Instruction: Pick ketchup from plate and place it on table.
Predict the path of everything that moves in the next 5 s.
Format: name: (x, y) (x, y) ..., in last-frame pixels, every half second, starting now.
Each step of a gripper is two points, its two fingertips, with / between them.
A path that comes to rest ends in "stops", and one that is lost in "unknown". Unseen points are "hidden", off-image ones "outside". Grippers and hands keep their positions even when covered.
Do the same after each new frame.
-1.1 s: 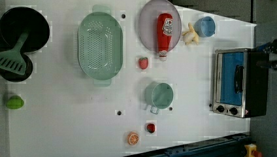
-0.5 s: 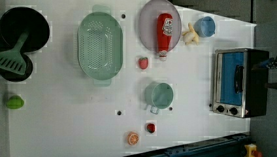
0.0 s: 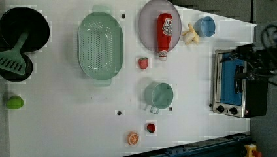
red ketchup bottle: (164, 35) (164, 35) (164, 34) (164, 34) (164, 31) (165, 27) (167, 25) (189, 23) (212, 35) (205, 64) (189, 79)
black robot gripper: (220, 61)/(235, 77) (191, 57)/(206, 66) (177, 50)/(189, 56) (164, 43)/(172, 47) (156, 38)/(163, 40) (157, 34)/(163, 36) (160, 31)/(166, 33) (184, 28)/(190, 31) (206, 39)/(214, 41) (200, 67)/(207, 68) (182, 83)/(189, 84)

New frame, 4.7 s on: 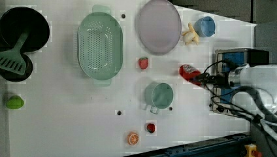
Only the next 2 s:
red ketchup bottle: (193, 76) (185, 81) (184, 83) (183, 84) (182, 85)
black robot gripper: (189, 80)/(196, 79) (178, 85)/(185, 87) (203, 73)/(210, 82) (227, 60)/(236, 77) (239, 54)/(249, 74)

